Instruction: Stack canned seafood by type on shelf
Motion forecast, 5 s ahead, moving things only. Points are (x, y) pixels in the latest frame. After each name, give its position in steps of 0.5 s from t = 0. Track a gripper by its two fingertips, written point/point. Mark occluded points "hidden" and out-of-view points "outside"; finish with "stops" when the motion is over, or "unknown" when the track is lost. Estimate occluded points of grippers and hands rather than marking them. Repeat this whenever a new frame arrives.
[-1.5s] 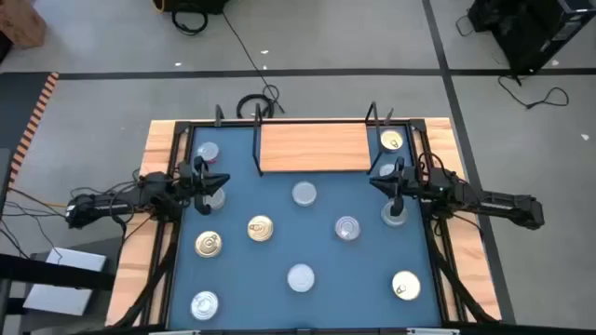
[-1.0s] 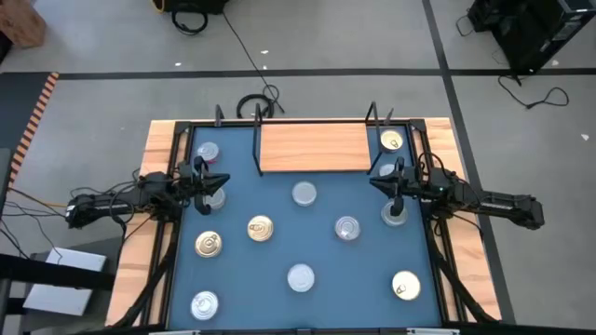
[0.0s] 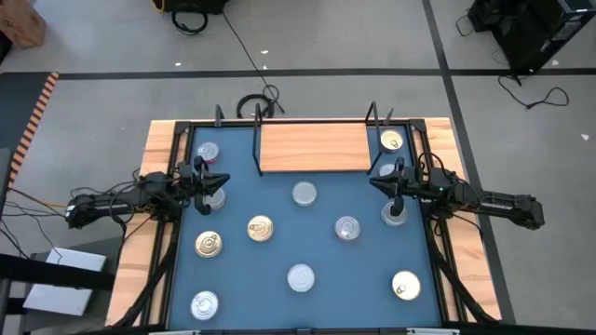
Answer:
pale green can with silver lid: (394, 214) (394, 214) (394, 214) (394, 214) (394, 214) (394, 214) (394, 214) (394, 214) hidden hidden (376, 222)
robot's right gripper: (369, 182)/(369, 179) (369, 182)/(369, 179) (369, 182)/(369, 179) (369, 181)/(369, 178) (376, 172)/(376, 169) (370, 174)/(370, 173) (359, 178)/(359, 178) (365, 193)/(365, 193) (384, 220)/(384, 220) (387, 220)/(387, 220) (362, 220)/(362, 220)

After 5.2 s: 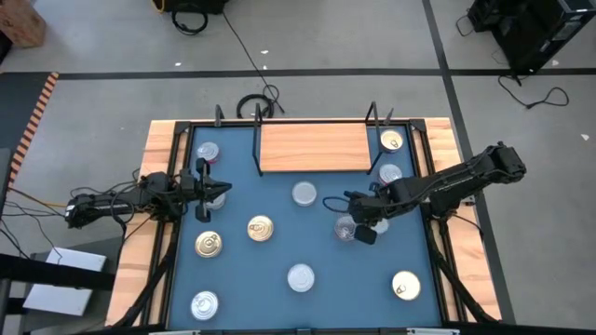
robot's right gripper: (359, 218)/(359, 216) (334, 210)/(334, 209) (333, 216)/(333, 216) (354, 232)/(354, 229) (365, 235)/(367, 225) (382, 235)/(383, 224) (379, 235)/(379, 226) (378, 236)/(378, 230) (378, 233)/(378, 232) (377, 231)/(377, 231) (373, 224)/(373, 224)

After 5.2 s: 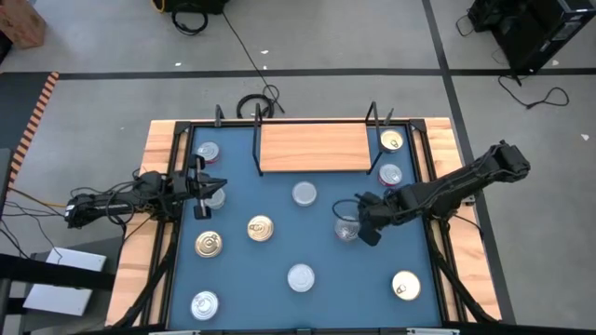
pale green can with silver lid: hidden hidden hidden (364, 228) hidden hidden hidden hidden hidden (359, 248) hidden
robot's right gripper: (368, 220)/(369, 220) (353, 215)/(353, 214) (347, 218)/(347, 217) (351, 219)/(352, 218) (359, 237)/(365, 225) (374, 243)/(380, 227) (365, 251)/(371, 236) (369, 246)/(375, 233) (371, 245)/(375, 239) (370, 239)/(370, 239) (371, 238)/(371, 238)

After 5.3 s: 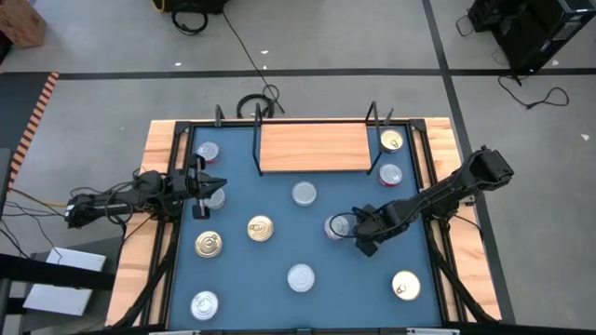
pale green can with silver lid: hidden (347, 258) (346, 259) (354, 246) (354, 241) (349, 240) (345, 239) stops
red can with silver lid: (337, 227) (337, 227) (337, 227) (337, 227) (334, 226) (330, 223) (326, 221) stops
robot's left gripper: (227, 181)/(227, 183) (227, 181)/(227, 182) (227, 181)/(227, 183) (227, 181)/(228, 183) (236, 186)/(236, 187) (243, 190)/(243, 191) (243, 190)/(243, 191) (243, 189)/(243, 191) (243, 189)/(243, 190) (243, 189)/(243, 191) (250, 195)/(250, 197)
robot's right gripper: (377, 235)/(377, 235) (373, 236)/(373, 235) (349, 250)/(350, 249) (364, 233)/(364, 232) (377, 237)/(380, 231) (367, 244)/(367, 243) (351, 244)/(352, 241) (349, 255)/(349, 245) (346, 249)/(346, 248) (355, 232)/(355, 231) (355, 237)/(355, 237)

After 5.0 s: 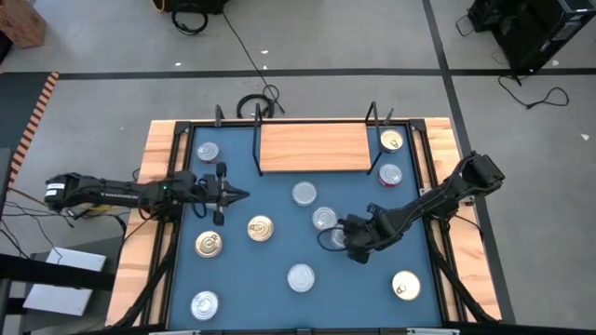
pale green can with silver lid: (342, 237) (325, 245) (324, 245) (323, 244) (319, 239) (317, 238) (315, 237) (312, 233) stops
robot's left gripper: (249, 195)/(249, 196) (268, 210)/(268, 212) (292, 222)/(291, 223) (303, 228)/(303, 230) (309, 232)/(309, 233) (310, 228)/(310, 230) (307, 222)/(307, 222) (307, 225)/(307, 225) (306, 226)/(306, 226) (304, 217)/(304, 218) (303, 219)/(303, 219)
robot's right gripper: (357, 235)/(357, 234) (337, 254)/(337, 252) (337, 262)/(337, 261) (333, 256)/(333, 255) (328, 249)/(328, 249) (330, 254)/(330, 253) (327, 255)/(327, 254) (321, 245)/(321, 245) (319, 239)/(319, 239) (320, 245)/(320, 245) (319, 251)/(319, 250)

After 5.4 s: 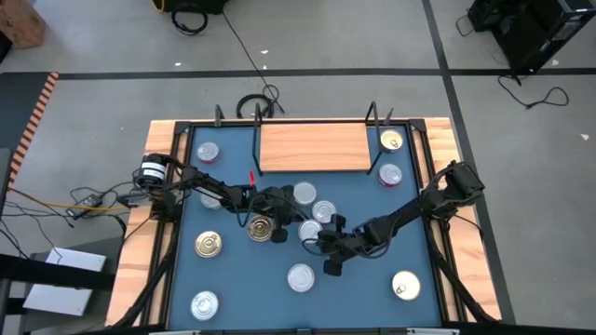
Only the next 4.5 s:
robot's left gripper: (303, 221)/(303, 221) (302, 222)/(302, 222) (300, 224)/(300, 224) (300, 232)/(300, 232) (301, 231)/(301, 231) (302, 230)/(302, 231) (301, 231)/(301, 231) (293, 230)/(292, 230) (278, 220)/(278, 220) (279, 220)/(279, 220)
robot's right gripper: (317, 244)/(317, 243) (314, 236)/(314, 236) (310, 227)/(310, 226) (309, 221)/(309, 219) (310, 231)/(316, 220) (308, 234)/(318, 221) (306, 233)/(317, 221) (303, 233)/(316, 220) (305, 233)/(319, 220) (310, 236)/(319, 223)

